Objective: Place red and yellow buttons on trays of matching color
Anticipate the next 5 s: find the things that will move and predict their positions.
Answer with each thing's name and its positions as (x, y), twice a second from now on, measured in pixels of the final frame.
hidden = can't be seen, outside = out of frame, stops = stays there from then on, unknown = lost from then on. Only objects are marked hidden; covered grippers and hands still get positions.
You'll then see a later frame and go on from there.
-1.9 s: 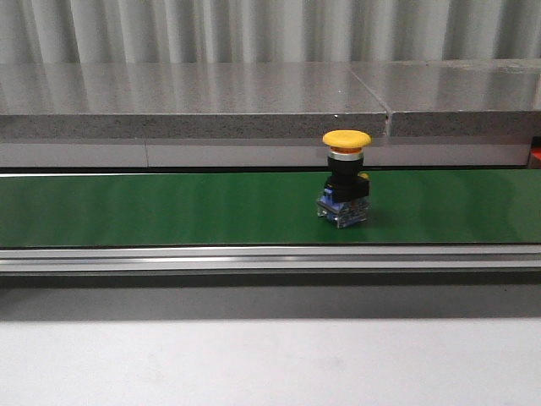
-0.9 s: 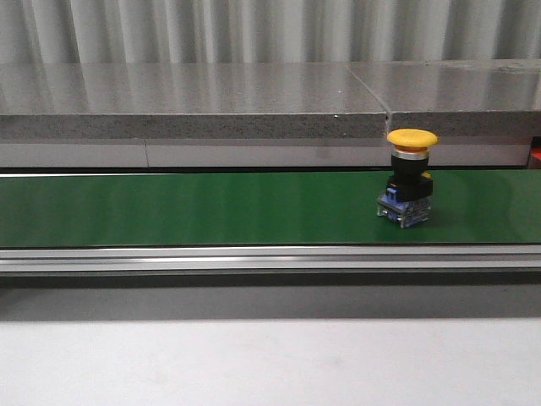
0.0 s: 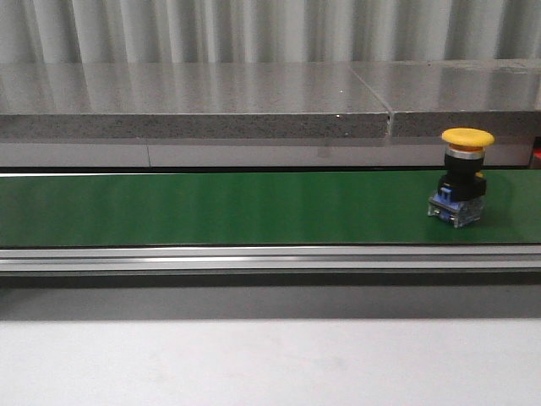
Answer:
yellow push button: (462, 178) (490, 178) (516, 178) (528, 173) hidden hidden hidden hidden hidden hidden hidden

